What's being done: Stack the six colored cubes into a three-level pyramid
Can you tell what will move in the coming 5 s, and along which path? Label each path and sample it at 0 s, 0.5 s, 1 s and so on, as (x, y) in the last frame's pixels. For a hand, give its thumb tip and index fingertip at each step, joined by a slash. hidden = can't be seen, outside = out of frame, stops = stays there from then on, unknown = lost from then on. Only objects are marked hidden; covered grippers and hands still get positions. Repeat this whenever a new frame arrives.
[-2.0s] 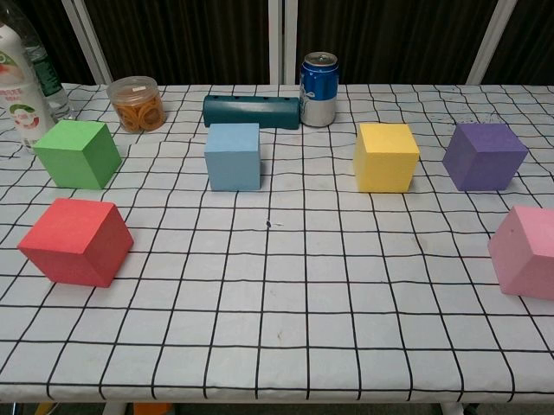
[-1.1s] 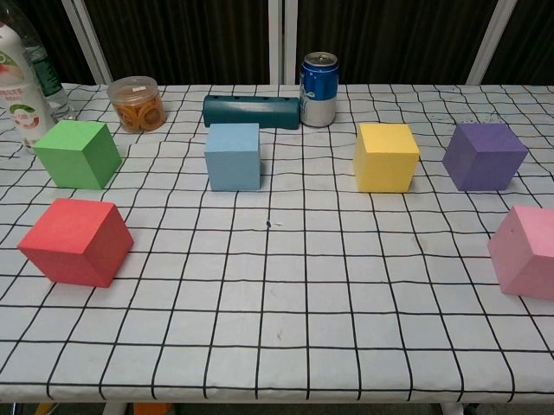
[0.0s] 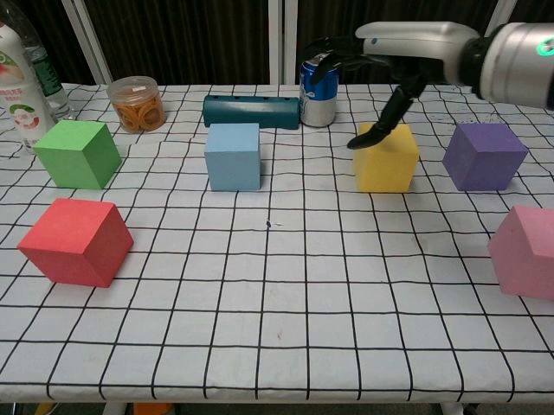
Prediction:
light blue cube: (233, 156) (233, 156) (234, 158) (256, 152) (262, 159) stops
yellow cube: (385, 157) (385, 157) (385, 157) (385, 157) (385, 157) (385, 157) (385, 158) (380, 156) (346, 146) (323, 152) (315, 154)
right robot hand: (349, 146)/(313, 82) (263, 161)/(242, 109) (234, 172)/(232, 125) (256, 167)/(254, 119) (270, 173)/(263, 119) (324, 147)/(306, 90) (397, 162)/(377, 109) (384, 168)/(375, 122) (349, 157)/(343, 111) (323, 162)/(318, 118) (316, 164)/(312, 120)

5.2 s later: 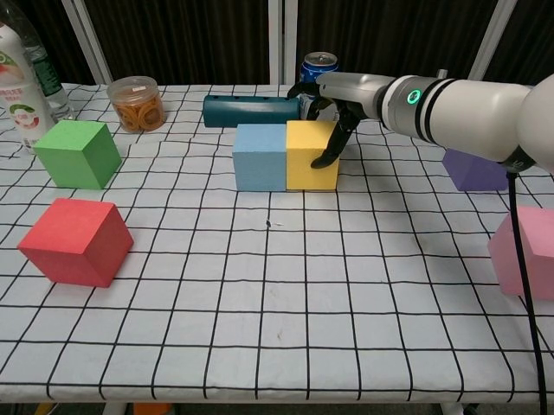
green cube: (79, 155) (79, 155) (79, 155) (79, 155) (79, 155) (79, 155) (79, 155) (79, 155) (100, 145) (145, 136) (178, 148)
left robot hand: outside outside outside outside outside outside (36, 142)/(74, 100) (50, 161)/(85, 120) (78, 155)/(102, 113) (127, 145)/(140, 103) (161, 156)/(173, 115)
right robot hand: (313, 165)/(309, 121) (310, 169)/(307, 124) (307, 170)/(305, 124) (319, 166)/(310, 117) (401, 125)/(383, 71) outside outside outside outside outside outside

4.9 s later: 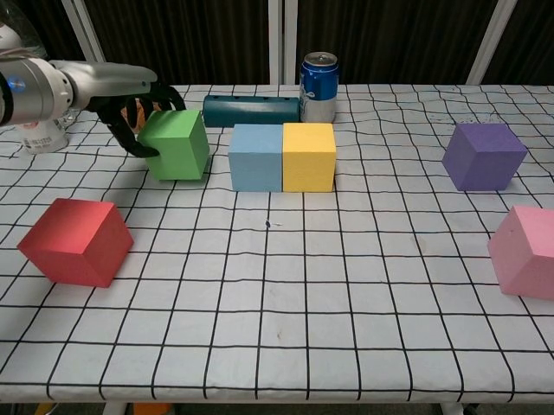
green cube: (175, 144) (185, 155) (190, 155) (197, 155) (205, 155) (209, 155) (211, 157) stops
left robot hand: (158, 153)/(170, 112) (170, 163)/(183, 122) (177, 162)/(189, 123) (186, 161)/(195, 122) (195, 161)/(204, 122) (199, 162)/(207, 122) (201, 163)/(209, 124) (206, 165)/(215, 124) (203, 169)/(216, 122) (174, 148)/(195, 98) (48, 107)/(69, 43)

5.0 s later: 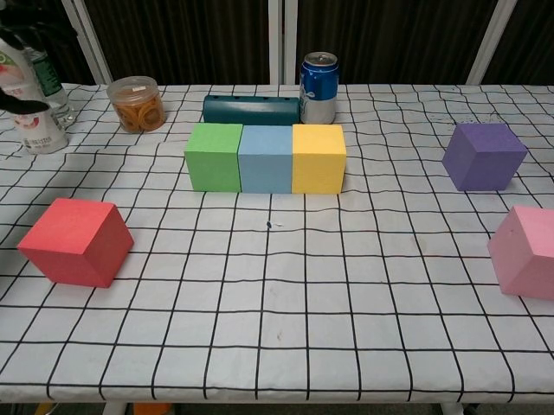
red cube: (77, 242) (77, 242) (77, 242) (80, 234) (108, 172) (150, 78) (208, 82) (218, 102) (220, 111) (217, 114) (217, 114)
left robot hand: (48, 107)/(69, 43) (0, 186)/(54, 133) (15, 253)/(79, 179) (45, 258)/(89, 191) (86, 191)/(108, 132) (131, 91)/(138, 36) (193, 91)/(204, 44) (206, 111)/(220, 65) (214, 119)/(228, 73) (214, 119)/(236, 71) (205, 120)/(236, 68)

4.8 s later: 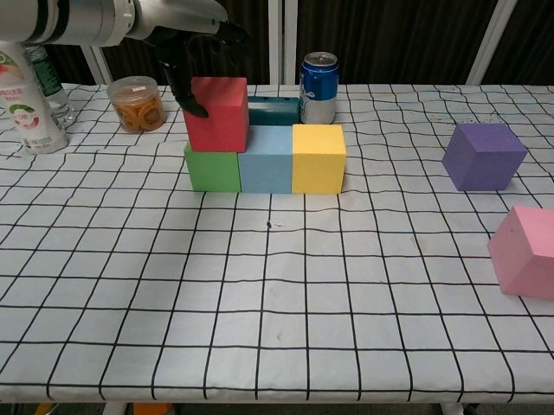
red cube: (216, 114) (217, 115) (226, 108) (233, 110) (234, 112) stops
left robot hand: (207, 115)/(235, 64) (203, 127)/(237, 74) (214, 117)/(244, 68) (224, 118)/(251, 69) (225, 119)/(254, 72) (227, 125)/(255, 76) (229, 127)/(257, 79) (220, 115)/(252, 54) (160, 102)/(184, 24) (42, 102)/(53, 6) outside
right robot hand: outside outside outside outside outside outside outside outside outside (546, 151)/(525, 99) (516, 161)/(502, 115)

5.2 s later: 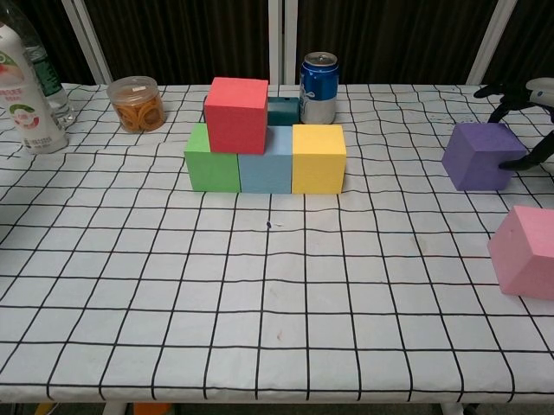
purple cube: (483, 156) (455, 119) (383, 96) (322, 100) (306, 108) (302, 111) (299, 115) stops
right robot hand: (500, 165)/(491, 123) (476, 129)/(468, 82) (401, 103)/(396, 56) (335, 104)/(335, 61) (316, 111)/(317, 69) (311, 114)/(313, 72) (306, 119)/(310, 76) (306, 118)/(311, 74) (305, 120)/(309, 76) (305, 122)/(307, 76) (309, 124)/(303, 73)

